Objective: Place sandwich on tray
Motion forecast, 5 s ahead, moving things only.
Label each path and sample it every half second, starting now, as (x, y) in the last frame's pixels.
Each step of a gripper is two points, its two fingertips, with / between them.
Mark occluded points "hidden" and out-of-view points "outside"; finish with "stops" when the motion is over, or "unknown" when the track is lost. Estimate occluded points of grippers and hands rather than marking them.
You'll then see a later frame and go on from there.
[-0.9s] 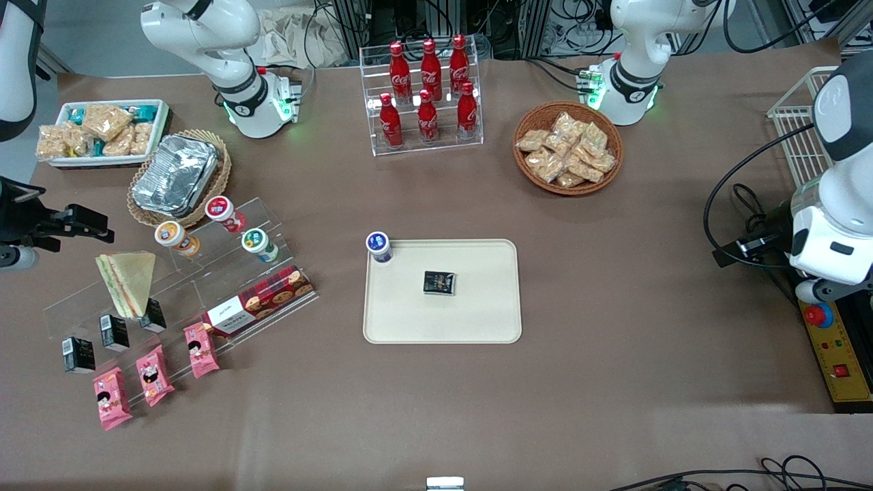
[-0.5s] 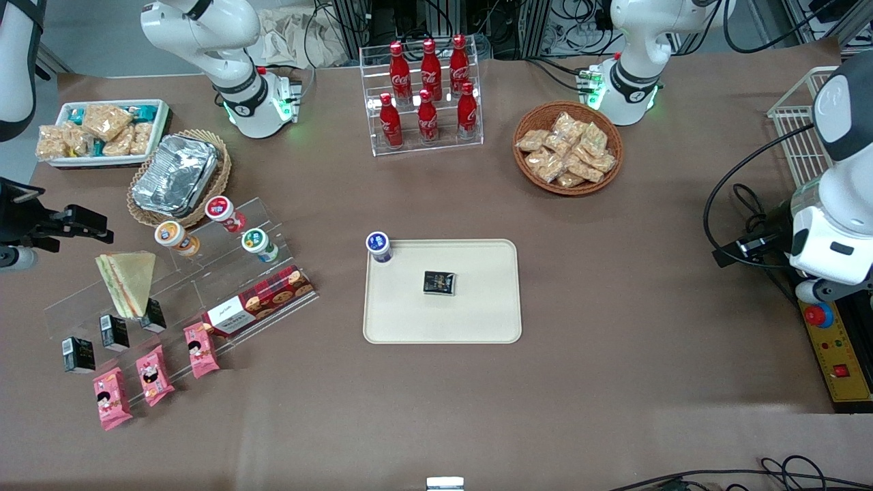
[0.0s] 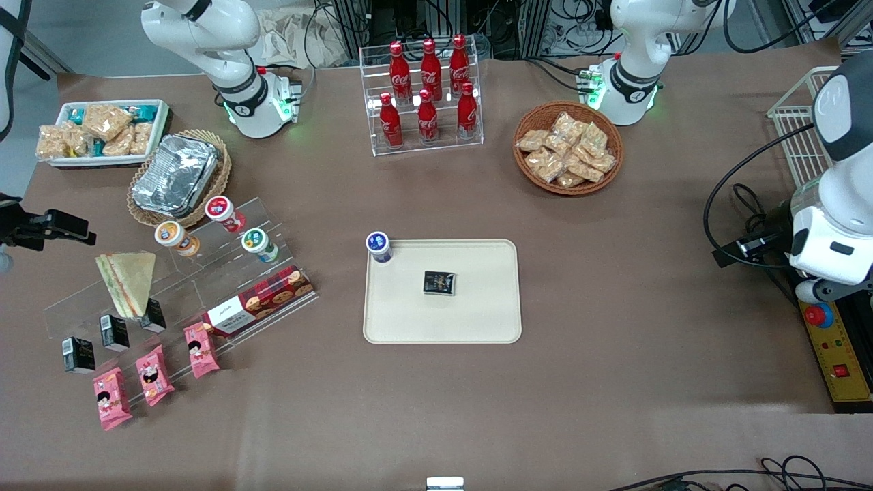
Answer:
wrapped triangular sandwich: (127, 281) (127, 281) (127, 281) (127, 281) (124, 280) (117, 277) (226, 289) (341, 299) (422, 306) (436, 310) (435, 318)
gripper: (46, 245)/(93, 240) (59, 256)/(102, 250) (80, 263)/(120, 257) (102, 268)/(140, 263) (115, 269)/(132, 265) (77, 261)/(91, 255) (211, 277)/(222, 267) (338, 288)/(345, 276) (401, 308)/(404, 297) (418, 304)/(420, 293) (419, 316)/(422, 301)

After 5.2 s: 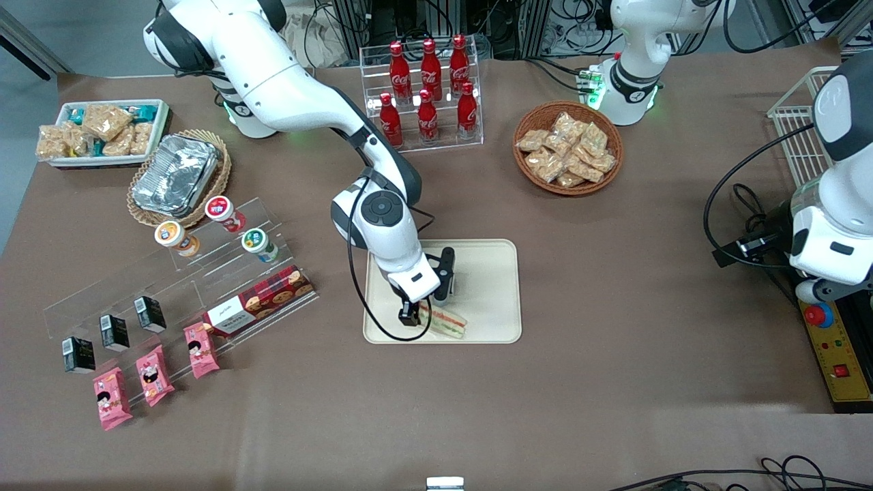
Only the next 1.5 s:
gripper: (417, 323)/(422, 300) (397, 336)/(413, 302) (297, 326)/(332, 297) (188, 292)/(232, 274)

